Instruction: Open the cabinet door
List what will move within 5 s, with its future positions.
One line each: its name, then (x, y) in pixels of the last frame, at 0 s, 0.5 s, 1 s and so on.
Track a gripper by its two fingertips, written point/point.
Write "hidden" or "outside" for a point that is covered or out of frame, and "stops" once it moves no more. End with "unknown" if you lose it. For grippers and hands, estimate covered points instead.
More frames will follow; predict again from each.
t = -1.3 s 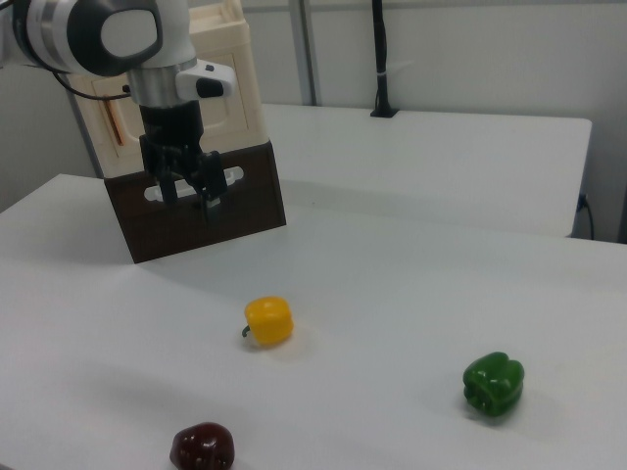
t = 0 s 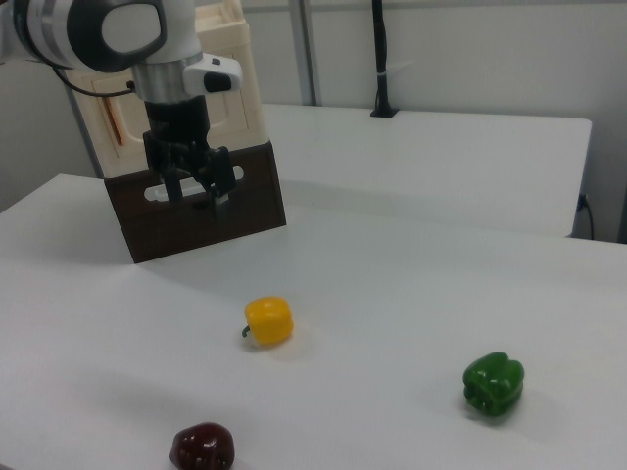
cream cabinet door with orange handle: (174, 105) (174, 105) (174, 105) (174, 105) (174, 105) (174, 105) (174, 105) (176, 107) (178, 109) (186, 112) (216, 119)
gripper: (219, 216)/(178, 201) (209, 199)/(163, 189) (172, 156)/(122, 151) (152, 139)/(106, 144) (145, 125)/(106, 134) (136, 126)/(110, 133) (126, 121)/(110, 125) (119, 123)/(112, 125) (119, 125)/(112, 126) (132, 142)/(125, 144) (194, 166)/(159, 166)

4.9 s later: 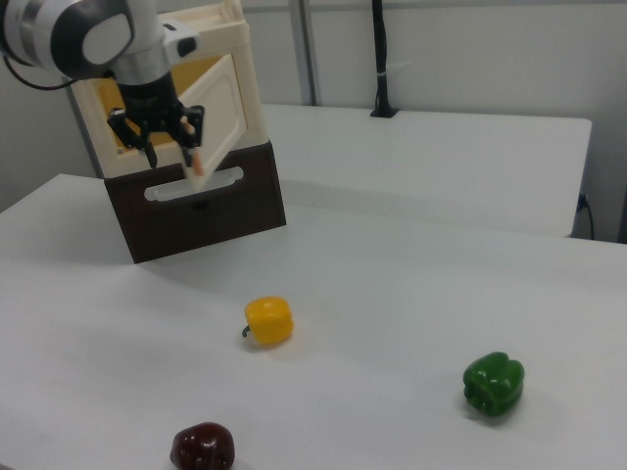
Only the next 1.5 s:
cream cabinet door with orange handle: (212, 119) (255, 116) (274, 111) (277, 110)
gripper: (188, 163)/(157, 164) (244, 194)/(188, 187) (246, 204)/(196, 190) (216, 212)/(178, 199)

